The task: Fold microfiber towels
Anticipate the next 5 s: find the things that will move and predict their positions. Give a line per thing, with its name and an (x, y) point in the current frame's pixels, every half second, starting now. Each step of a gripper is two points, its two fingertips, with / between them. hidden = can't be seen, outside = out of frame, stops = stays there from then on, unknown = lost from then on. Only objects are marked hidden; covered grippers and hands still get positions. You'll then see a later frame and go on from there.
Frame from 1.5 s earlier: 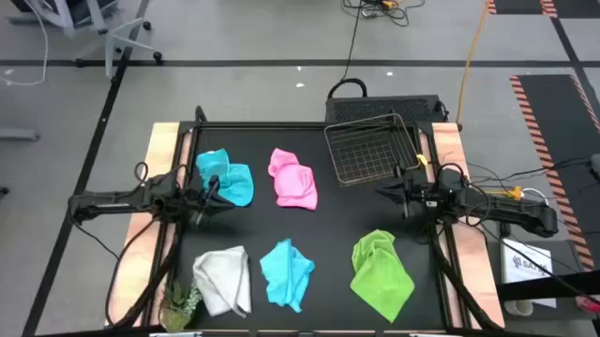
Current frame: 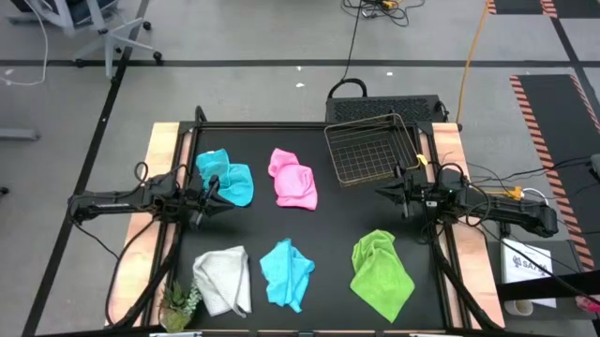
robot's left gripper: (235, 207)/(235, 208) (235, 207)/(235, 208) (235, 207)/(235, 208) (235, 207)/(235, 208) (236, 204)/(235, 205) (237, 186)/(237, 187) (237, 183)/(237, 184) (237, 181)/(237, 182) (243, 179)/(244, 186) (217, 164)/(224, 170) (204, 176)/(211, 181)
robot's right gripper: (374, 192)/(374, 192) (374, 192)/(374, 192) (374, 192)/(374, 192) (374, 192)/(374, 192) (375, 191)/(375, 191) (378, 188)/(378, 188) (376, 181)/(376, 181) (376, 181)/(376, 181) (376, 178)/(376, 178) stops

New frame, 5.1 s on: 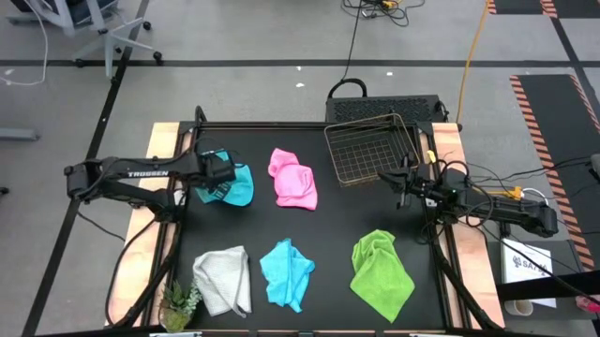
teal microfiber towel: (225, 178) (226, 179) (227, 180) (228, 181) (230, 182) (241, 186) (254, 200) (245, 201) (247, 198) (250, 196) (249, 168)
robot's left gripper: (203, 176)/(211, 181) (206, 178)/(210, 181) (219, 174)/(219, 174) (230, 161)/(230, 161) (227, 162)/(227, 162) (242, 165)/(242, 165) (239, 171)/(239, 171) (239, 167)/(239, 167) (241, 163)/(241, 163) (241, 162)/(241, 163) (232, 127)/(232, 127)
robot's right gripper: (376, 176)/(376, 176) (375, 177)/(375, 177) (375, 177)/(375, 177) (372, 179)/(372, 179) (356, 185)/(356, 185) (317, 189)/(317, 189) (289, 187)/(289, 187) (287, 187)/(287, 183) (286, 189)/(286, 189) (284, 208)/(284, 208) (274, 216)/(274, 216)

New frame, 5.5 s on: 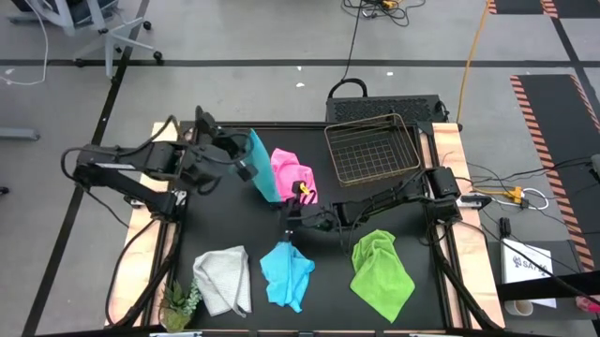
teal microfiber towel: (260, 167) (257, 196) (250, 214) (248, 216) (252, 215) (256, 212) (274, 196) (293, 177) stops
robot's left gripper: (252, 130)/(252, 130) (242, 175)/(243, 175) (235, 217)/(235, 218) (235, 239)/(235, 240) (250, 206)/(251, 206) (251, 208)/(252, 208) (293, 161)/(293, 161) (287, 138)/(287, 138) (288, 151)/(288, 151) (289, 159)/(289, 159) (289, 158)/(289, 159)
robot's right gripper: (271, 203)/(271, 203) (277, 202)/(277, 202) (272, 191)/(272, 191) (267, 216)/(267, 216) (278, 199)/(278, 199) (288, 179)/(288, 179) (303, 187)/(303, 187) (309, 173)/(309, 172) (311, 183)/(310, 180) (304, 191)/(303, 183) (300, 198)/(299, 193)

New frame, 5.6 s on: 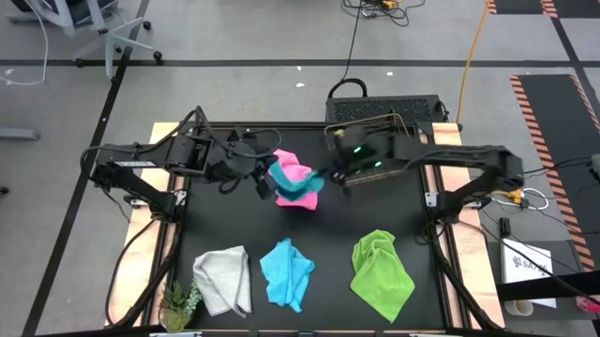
teal microfiber towel: (295, 183) (311, 168) (303, 178) (324, 197) (345, 215) (327, 187) (322, 174) (319, 170) (309, 161) (313, 167) (299, 163)
robot's left gripper: (278, 157)/(279, 157) (273, 154)/(274, 154) (262, 144)/(263, 145) (256, 137)/(257, 138) (255, 152)/(256, 152) (265, 152)/(267, 154) (281, 157)/(288, 166) (284, 160)/(292, 172) (282, 149)/(292, 160) (289, 154)/(294, 161) (263, 145)/(263, 146)
robot's right gripper: (315, 174)/(315, 174) (339, 147)/(339, 147) (335, 164)/(335, 164) (335, 158)/(335, 158) (341, 180)/(341, 180) (333, 160)/(333, 160) (333, 156)/(333, 156) (319, 142)/(319, 142) (319, 138)/(319, 138) (319, 138)/(319, 138) (324, 158)/(324, 158)

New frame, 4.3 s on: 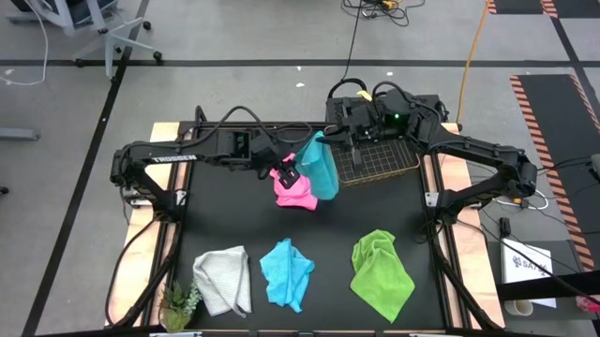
teal microfiber towel: (318, 168) (305, 164) (290, 162) (280, 143) (282, 147) (288, 160) (297, 195) (297, 207) (294, 214) (291, 220) (290, 217)
robot's left gripper: (287, 151)/(295, 162) (276, 151)/(276, 152) (252, 133)/(252, 133) (242, 115)/(242, 116) (243, 112)/(243, 112) (243, 149)/(243, 149) (251, 200)/(251, 200) (257, 229)/(258, 229) (253, 219)/(253, 219) (254, 201)/(255, 203) (245, 193)/(252, 199)
robot's right gripper: (319, 138)/(319, 138) (323, 156)/(323, 156) (323, 148)/(323, 148) (312, 133)/(312, 133) (319, 124)/(319, 124) (316, 169)/(316, 169) (322, 218)/(322, 218) (332, 243)/(332, 243) (325, 227)/(325, 227) (323, 212)/(323, 211) (323, 209)/(322, 205)

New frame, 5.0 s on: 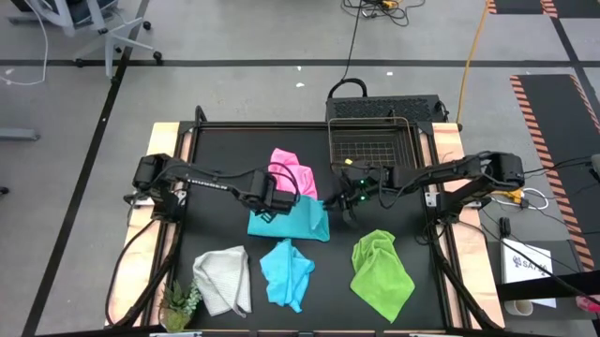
teal microfiber towel: (290, 217) (290, 216) (290, 216) (290, 216) (290, 216) (290, 216) (294, 217) (298, 217) (300, 217) stops
robot's left gripper: (245, 193)/(252, 199) (256, 213)/(261, 218) (254, 225)/(258, 229) (254, 223)/(259, 226) (255, 220)/(259, 223) (255, 220)/(259, 223) (256, 219)/(260, 222) (265, 222)/(269, 225) stops
robot's right gripper: (323, 209)/(322, 205) (327, 224)/(326, 220) (323, 225)/(323, 224) (311, 227)/(311, 227) (302, 230)/(302, 230) (315, 227)/(315, 227) (331, 210)/(331, 210) (326, 211)/(326, 211) (325, 223)/(325, 223) (329, 226)/(329, 226) (345, 207)/(345, 207)

